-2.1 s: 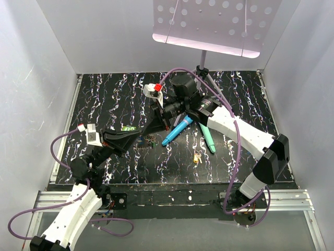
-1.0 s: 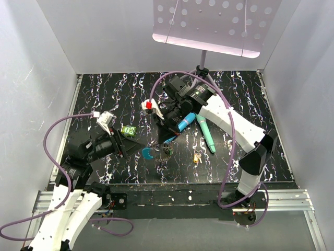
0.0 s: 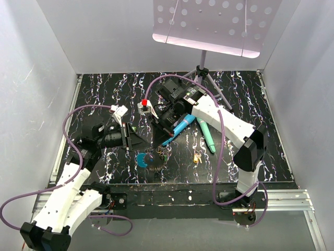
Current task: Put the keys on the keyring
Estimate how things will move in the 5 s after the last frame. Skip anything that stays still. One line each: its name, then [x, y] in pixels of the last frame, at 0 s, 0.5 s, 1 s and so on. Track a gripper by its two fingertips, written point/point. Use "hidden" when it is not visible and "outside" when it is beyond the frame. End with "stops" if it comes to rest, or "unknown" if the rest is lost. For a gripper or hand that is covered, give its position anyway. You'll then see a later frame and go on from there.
metal keyring holder with blue handle and keys: [153, 160] [152, 161] [152, 164] [151, 164] stops
robot's right gripper: [153, 147]/[153, 147] [152, 147]/[152, 147] [152, 148]/[152, 148] [152, 148]/[152, 148] [153, 147]/[152, 143] [161, 147]/[154, 138] [156, 149]/[150, 140] [154, 154]/[149, 147] [154, 155]/[150, 149] [156, 155]/[151, 148] [160, 145]/[157, 139]

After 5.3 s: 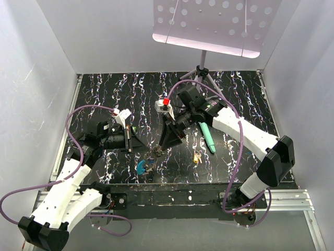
robot's left gripper: [149, 149]/[149, 149] [149, 149]/[150, 149] [151, 150]/[151, 150] [151, 150]/[151, 150] [151, 150]/[151, 150] [152, 149]/[152, 149] [148, 148]/[152, 147] [142, 157]/[147, 156] [145, 158]/[148, 157] [144, 156]/[147, 155] [145, 155]/[148, 154]
robot's right gripper: [161, 149]/[159, 145] [161, 149]/[158, 143] [159, 151]/[155, 145] [157, 155]/[154, 149] [157, 156]/[153, 150] [155, 154]/[155, 153] stops

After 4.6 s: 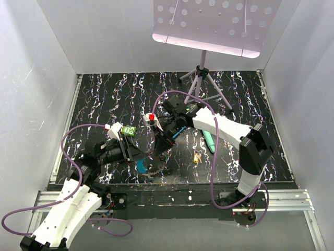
robot's left gripper: [144, 156]/[147, 155] [145, 155]/[148, 154] [146, 155]/[148, 154] [147, 154]/[149, 152] [148, 150]/[149, 148] [143, 154]/[146, 152] [143, 156]/[146, 155] [136, 149]/[143, 153] [139, 150]/[146, 155] [140, 150]/[146, 154] [141, 144]/[147, 149]
robot's right gripper: [155, 155]/[154, 154] [155, 154]/[154, 153] [155, 154]/[155, 153] [156, 153]/[156, 152] [155, 154]/[155, 153] [155, 154]/[155, 153] [155, 154]/[155, 153] [156, 153]/[155, 152] [158, 150]/[157, 149] [158, 147]/[158, 146] [158, 147]/[158, 147]

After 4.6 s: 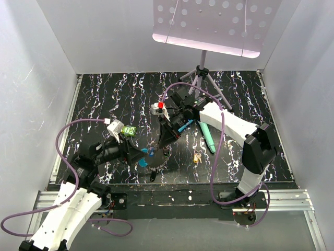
metal keyring holder with blue handle and keys: [153, 158] [153, 160] [153, 160] [154, 160] [154, 159] [153, 159] [152, 160] [147, 158] stops
robot's left gripper: [140, 149]/[146, 153] [143, 144]/[149, 148] [147, 144]/[149, 147] [149, 146]/[149, 146] [148, 145]/[149, 145] [147, 147]/[147, 147] [147, 147]/[148, 147] [145, 146]/[145, 146] [146, 144]/[146, 144] [147, 145]/[147, 146] [147, 146]/[148, 146]
robot's right gripper: [158, 147]/[158, 146] [158, 147]/[158, 147] [158, 147]/[158, 147] [158, 147]/[158, 147] [158, 147]/[157, 146] [156, 149]/[156, 148] [155, 150]/[155, 149] [156, 150]/[154, 145] [151, 146]/[150, 143] [152, 152]/[150, 149] [151, 159]/[149, 155]

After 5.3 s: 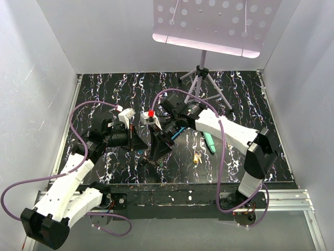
robot's left gripper: [147, 147]/[148, 147] [148, 147]/[148, 147] [148, 147]/[149, 148] [148, 148]/[149, 148] [149, 148]/[149, 148] [149, 148]/[149, 148] [149, 149]/[149, 149] [149, 150]/[149, 151] [149, 151]/[149, 151] [149, 150]/[149, 150] [149, 153]/[149, 154]
robot's right gripper: [153, 160]/[150, 155] [155, 154]/[151, 148] [154, 155]/[151, 149] [154, 155]/[151, 149] [154, 155]/[151, 149] [155, 158]/[152, 153] [157, 160]/[153, 155] [154, 156]/[150, 150] [155, 160]/[152, 155] [156, 166]/[152, 161] [156, 149]/[154, 145]

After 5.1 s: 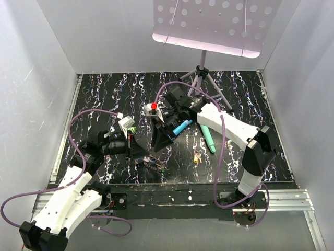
metal keyring holder with blue handle and keys: [151, 162] [150, 162] [150, 163] [151, 159] [153, 154] [156, 153] [158, 154] [157, 154] [157, 155] stops
robot's left gripper: [149, 153]/[149, 153] [148, 153]/[149, 153] [148, 153]/[149, 153] [148, 153]/[149, 153] [142, 145]/[148, 152] [142, 142]/[146, 150] [148, 141]/[151, 146] [153, 140]/[154, 145] [155, 144]/[157, 147] [158, 147]/[158, 147] [155, 151]/[156, 152]
robot's right gripper: [154, 151]/[151, 146] [151, 153]/[149, 150] [150, 154]/[149, 152] [149, 154]/[149, 154] [151, 145]/[151, 145] [159, 146]/[159, 146] [159, 146]/[159, 146] [158, 147]/[158, 147] [157, 147]/[157, 147] [158, 146]/[158, 146] [160, 143]/[158, 139]

